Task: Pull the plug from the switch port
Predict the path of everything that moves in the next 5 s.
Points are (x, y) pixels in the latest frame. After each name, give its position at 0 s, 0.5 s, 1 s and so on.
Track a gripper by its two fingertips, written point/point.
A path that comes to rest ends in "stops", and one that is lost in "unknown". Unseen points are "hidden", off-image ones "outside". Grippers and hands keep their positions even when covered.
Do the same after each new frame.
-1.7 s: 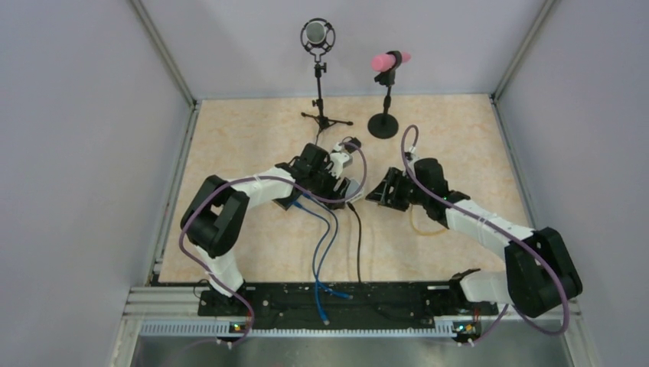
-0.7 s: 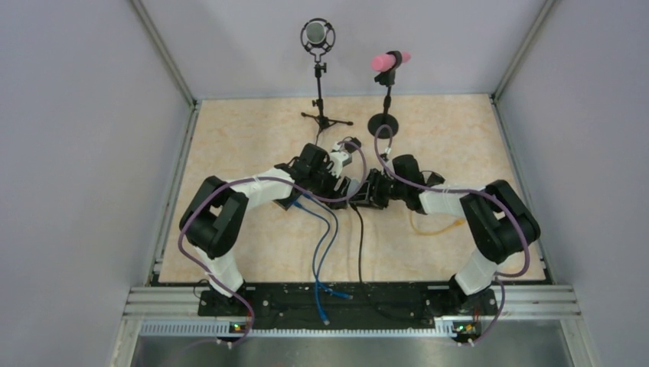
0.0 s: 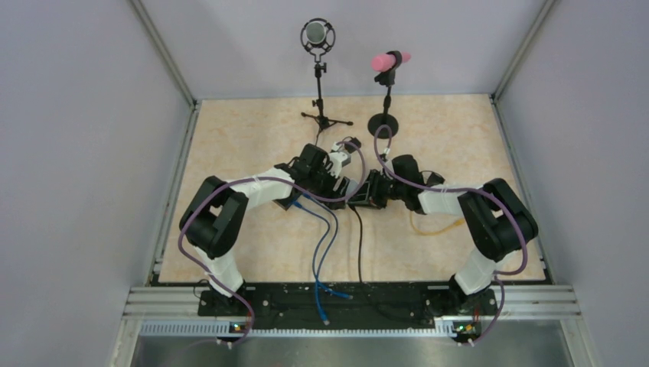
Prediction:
black network cable: (360, 266) (359, 266) (359, 266) (359, 266) (361, 265) (365, 251) (374, 219) (395, 209) (411, 215) (408, 217) (405, 218)
small grey-white network switch: (346, 191) (345, 191) (345, 191) (345, 190) (348, 190) (344, 190) (344, 193) (354, 192) stops
robot's left gripper: (330, 196)/(344, 206) (329, 195)/(344, 206) (330, 195)/(344, 206) (330, 195)/(344, 206) (332, 194)/(347, 204) (323, 192)/(339, 201) (327, 196)/(342, 206) (337, 195)/(352, 206) (340, 191)/(359, 204) (326, 174)/(348, 189) (295, 173)/(322, 183)
robot's right gripper: (348, 201)/(352, 203) (349, 204)/(350, 204) (346, 204)/(349, 206) (348, 204)/(349, 205) (353, 203)/(353, 203) (354, 205)/(355, 206) (382, 138)/(382, 138) (428, 135)/(429, 136) (433, 142)/(434, 143) (424, 147)/(425, 148) (419, 150)/(422, 153)

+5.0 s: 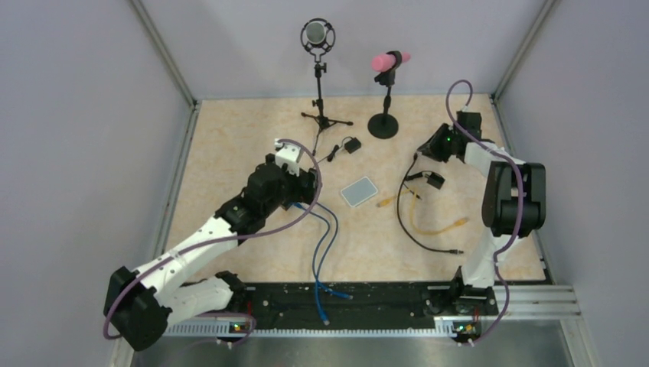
robot's left gripper: (293, 173)/(321, 183) (274, 177)/(304, 180) (259, 192)/(287, 188) (275, 183)/(302, 188) (278, 185)/(303, 192) (278, 191)/(300, 199) (279, 187)/(301, 195) stops
robot's right gripper: (419, 150)/(422, 153) (413, 147)/(419, 152) (374, 146)/(383, 150) (361, 163)/(370, 167) (362, 170)/(371, 174) stops

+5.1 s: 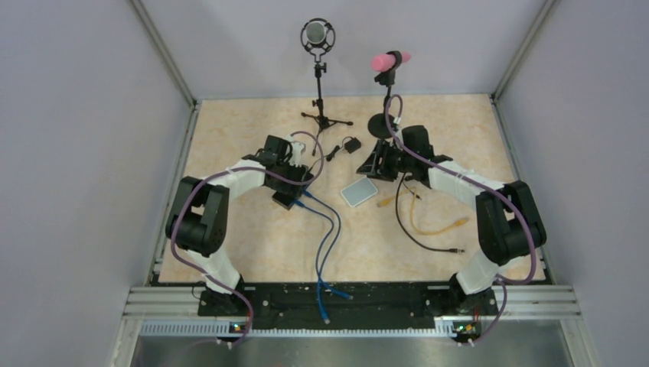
small grey-white network switch: (358, 192) (358, 192) (361, 191) (370, 190) (381, 188) (389, 187) stops
black network switch: (293, 188) (297, 193) (293, 201) (291, 204) (300, 201) (309, 199) stops
blue network cable: (328, 251) (330, 253) (331, 257) (331, 258) (335, 260) (339, 261) stops
blue network cable: (318, 254) (320, 259) (321, 265) (321, 268) (325, 271) (328, 274) stops
robot's left gripper: (282, 188)/(300, 195) (288, 191)/(305, 197) (281, 202)/(300, 206) (281, 204)/(300, 208) (293, 205)/(311, 212) (300, 198)/(317, 207) stops
robot's right gripper: (357, 171)/(366, 175) (351, 176)/(360, 179) (327, 196)/(337, 196) (340, 190)/(351, 191) (347, 181)/(357, 184) (336, 179)/(344, 183) (331, 180)/(338, 185) (330, 181)/(333, 183) stops

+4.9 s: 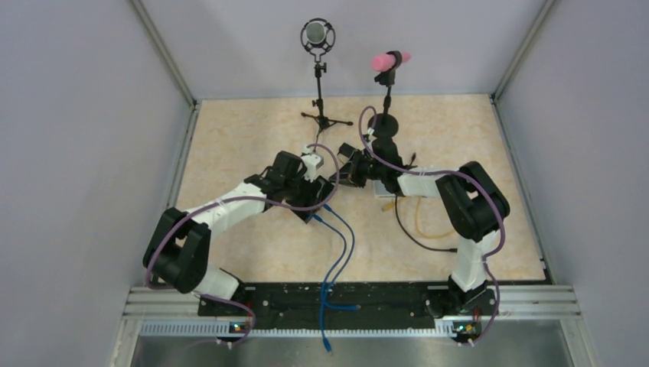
black network switch: (311, 200) (311, 201) (312, 199) (314, 197) (316, 196) (316, 196) (315, 196) (306, 199) (301, 189) (293, 187) (292, 188)
blue network cable: (341, 262) (341, 262) (342, 261) (342, 260) (343, 260) (343, 260) (342, 260) (340, 260) (338, 252) (334, 247) (334, 247)
blue network cable: (329, 275) (329, 275) (330, 274) (330, 272) (331, 272) (331, 272) (330, 271) (329, 269) (330, 255) stops
black power adapter with thin cord: (346, 157) (346, 157) (346, 157) (346, 157) (347, 157) (347, 157) (348, 157) (355, 156) (363, 173) (362, 186) (362, 188)
robot's left gripper: (302, 198)/(320, 207) (301, 199)/(319, 208) (302, 197)/(319, 207) (303, 196)/(320, 205) (305, 194)/(323, 204) (306, 194)/(323, 204) (304, 195)/(321, 205) (293, 201)/(311, 210) (290, 185)/(308, 193) (281, 184)/(300, 192) (281, 186)/(299, 194)
robot's right gripper: (330, 179)/(330, 179) (331, 180)/(331, 180) (331, 178)/(332, 178) (334, 177)/(334, 177) (337, 176)/(337, 176) (338, 176)/(338, 177) (341, 172)/(342, 173) (355, 165)/(356, 165) (355, 184)/(356, 184) (356, 211)/(357, 212) (368, 199)/(382, 201)

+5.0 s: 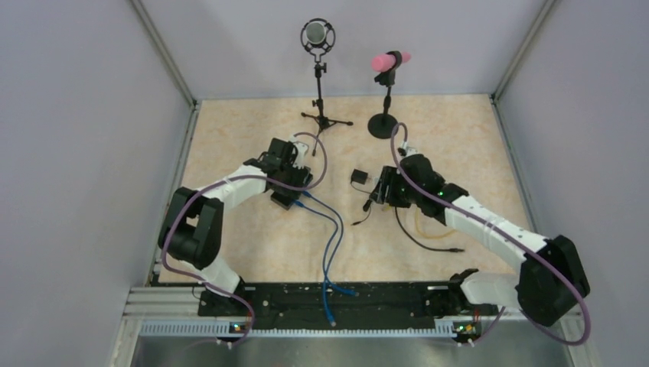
black network cable: (404, 219) (404, 219) (408, 217) (427, 208) (436, 202) (430, 198) stops
black network switch: (292, 189) (292, 188) (293, 189) (293, 189) (295, 190) (298, 191) (305, 193) stops
blue network cable: (327, 253) (326, 253) (326, 255) (326, 256) (326, 256) (325, 260) (323, 268) stops
yellow network cable: (422, 218) (423, 219) (425, 219) (432, 218) (442, 215) stops
robot's left gripper: (280, 186)/(299, 194) (281, 185)/(299, 193) (282, 187)/(300, 195) (282, 187)/(301, 195) (283, 188)/(302, 196) (286, 190)/(304, 198) (295, 192)/(312, 200) stops
robot's right gripper: (372, 196)/(386, 198) (396, 203)/(405, 205) (400, 204)/(400, 204) (423, 192)/(424, 192) (426, 178)/(435, 181) (376, 172)/(391, 175) (335, 196)/(344, 199) (323, 201)/(328, 203) (319, 200)/(322, 202) stops

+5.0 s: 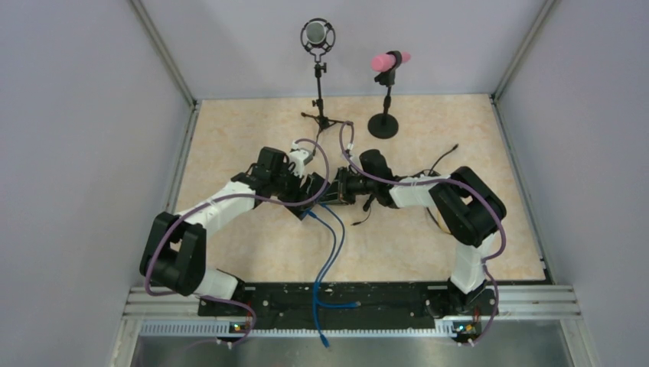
black network switch: (306, 197) (308, 198) (308, 199) (308, 200) (304, 199) (299, 197) (293, 196) (290, 196) (287, 196) stops
blue network cable: (333, 259) (333, 259) (333, 259) (333, 259) (335, 257) (334, 250) (342, 225) (343, 220) (341, 222) (337, 223) (321, 212)
blue network cable: (321, 273) (321, 273) (321, 272) (321, 271) (322, 269) (323, 264) (325, 255) stops
robot's left gripper: (297, 195)/(313, 203) (298, 197)/(314, 205) (297, 199)/(314, 206) (298, 199)/(314, 205) (290, 198)/(307, 203) (287, 196)/(304, 201) (283, 195)/(301, 200) (278, 196)/(297, 200) (275, 197)/(294, 200) stops
robot's right gripper: (318, 202)/(318, 202) (319, 203)/(319, 203) (319, 204)/(319, 205) (320, 202)/(321, 203) (322, 203)/(323, 203) (327, 200)/(327, 200) (339, 155)/(340, 156) (361, 133)/(362, 133) (363, 139)/(364, 139) (350, 165)/(352, 165) (355, 154)/(361, 156)

